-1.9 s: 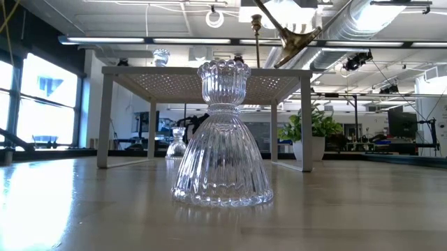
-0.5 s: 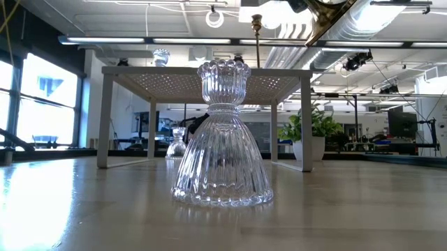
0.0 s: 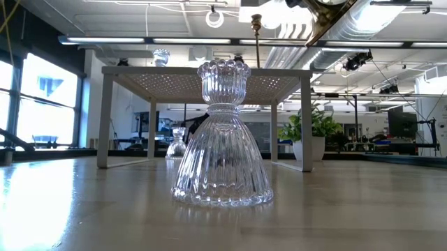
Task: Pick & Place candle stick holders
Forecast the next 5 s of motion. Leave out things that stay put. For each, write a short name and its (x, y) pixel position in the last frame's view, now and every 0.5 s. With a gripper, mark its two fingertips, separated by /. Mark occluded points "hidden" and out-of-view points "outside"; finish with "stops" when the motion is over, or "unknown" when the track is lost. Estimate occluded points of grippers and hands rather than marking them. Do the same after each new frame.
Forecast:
brass candlestick: (316, 6) (316, 6) (316, 6) (310, 12) (304, 18) (308, 25) (332, 23) (351, 13) (344, 14) (317, 13) (299, 15)
robot's left gripper: outside outside outside outside outside outside outside outside (180, 14)/outside (171, 24)/(160, 9) (162, 14)/outside
robot's right gripper: outside outside outside outside outside (264, 0)/(264, 1) (293, 8)/(293, 8) outside (315, 5)/(315, 5) outside outside

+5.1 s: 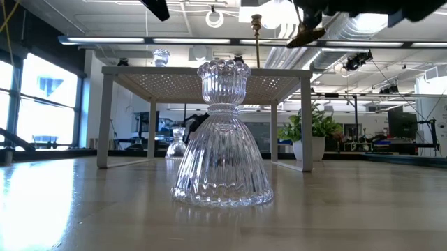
brass candlestick: (300, 15) (294, 20) (285, 23) (276, 27) (270, 30) (272, 31) (272, 32) (268, 36) stops
robot's right gripper: outside outside outside (268, 10)/(267, 10) (263, 23)/(263, 23) (263, 26)/(263, 27) (267, 25)/(267, 25) (262, 35)/(261, 36) (260, 38)/(260, 39) (259, 40)/(259, 41) (258, 46)/(257, 48)

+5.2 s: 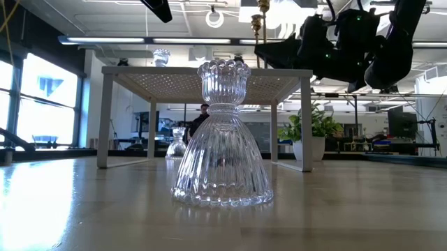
robot's left gripper: (164, 14)/outside (164, 14)/outside (154, 17)/(138, 2) (151, 14)/outside (143, 13)/outside outside outside outside outside (180, 14)/(184, 14) (179, 32)/(182, 28)
robot's right gripper: (257, 47)/(257, 49) (258, 43)/(256, 48) (260, 36)/(257, 47) (264, 39)/(260, 49) (276, 46)/(271, 55) (292, 37)/(285, 48) (313, 31)/(298, 45) outside/(318, 19) outside/(329, 7) outside/(330, 11) outside/(329, 25)

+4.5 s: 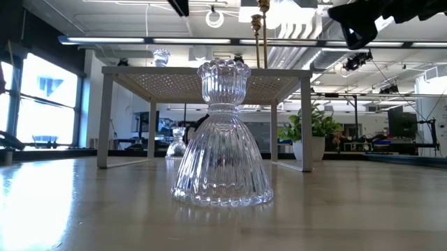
robot's left gripper: (180, 14)/(184, 14) (179, 32)/(182, 28) (173, 40)/(176, 33) (170, 70)/(178, 64) (178, 87)/(189, 81) (177, 89)/(188, 83) (177, 97)/(189, 93) (176, 105)/(189, 102) stops
robot's right gripper: outside/(330, 11) outside/(329, 25) (330, 4)/(319, 32) (324, 6)/(316, 33) (325, 6)/(316, 33) (328, 10)/(318, 36) stops

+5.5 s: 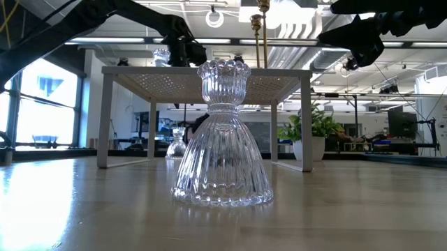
robot's left gripper: (178, 105)/(191, 101) (177, 105)/(189, 102) (176, 105)/(189, 102) (175, 108)/(188, 105) (175, 116)/(188, 114) stops
robot's right gripper: (331, 11)/(320, 37) (333, 12)/(320, 38) (333, 12)/(320, 38) (333, 13)/(321, 39) (333, 15)/(321, 40) (333, 15)/(321, 40) (333, 15)/(321, 40) (337, 12)/(322, 38) (345, 4)/(326, 33) outside/(322, 16) outside/(323, 18)

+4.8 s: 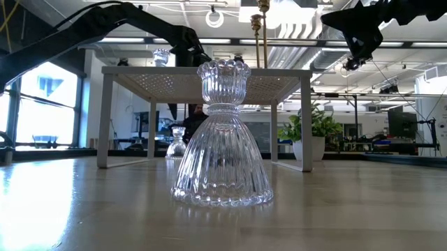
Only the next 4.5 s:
robot's left gripper: (175, 116)/(189, 114) (175, 116)/(189, 114) (175, 124)/(189, 123) (174, 125)/(187, 124) (174, 125)/(188, 124) (178, 125)/(191, 124) (177, 125)/(190, 124) (180, 126)/(188, 125) (180, 137)/(188, 136) (181, 136)/(183, 136)

